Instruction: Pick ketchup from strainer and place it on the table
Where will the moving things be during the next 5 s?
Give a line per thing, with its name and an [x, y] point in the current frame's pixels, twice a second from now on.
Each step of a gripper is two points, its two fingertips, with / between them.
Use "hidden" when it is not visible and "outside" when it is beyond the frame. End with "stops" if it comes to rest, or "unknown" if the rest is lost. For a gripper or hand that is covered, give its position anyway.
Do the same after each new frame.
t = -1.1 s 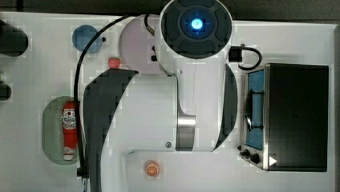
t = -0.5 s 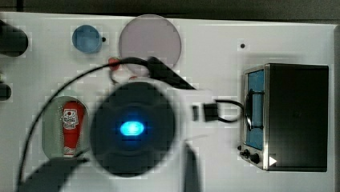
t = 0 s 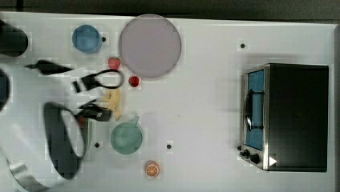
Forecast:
red ketchup bottle: [72, 128] [72, 128] [72, 128] [72, 128] hidden hidden hidden [65, 112] hidden hidden [179, 118]
gripper: [102, 112]/[71, 102] [59, 122]/[28, 120] [58, 119]/[30, 119] [75, 130]/[50, 129] [82, 126]/[62, 124] [76, 125]/[60, 124] [75, 127]/[57, 124] [81, 100]/[60, 94] [162, 86]/[145, 76] [201, 112]/[188, 100] [190, 116]/[176, 106]

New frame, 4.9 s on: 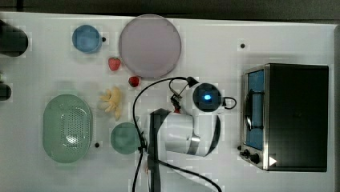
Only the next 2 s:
red ketchup bottle: [181, 118] [175, 117] [175, 117] [171, 115] [164, 112]
gripper: [192, 116]/[179, 106] [186, 119]/[167, 107] [193, 107]/[172, 93] [203, 95]/[175, 69] [207, 101]/[177, 71]

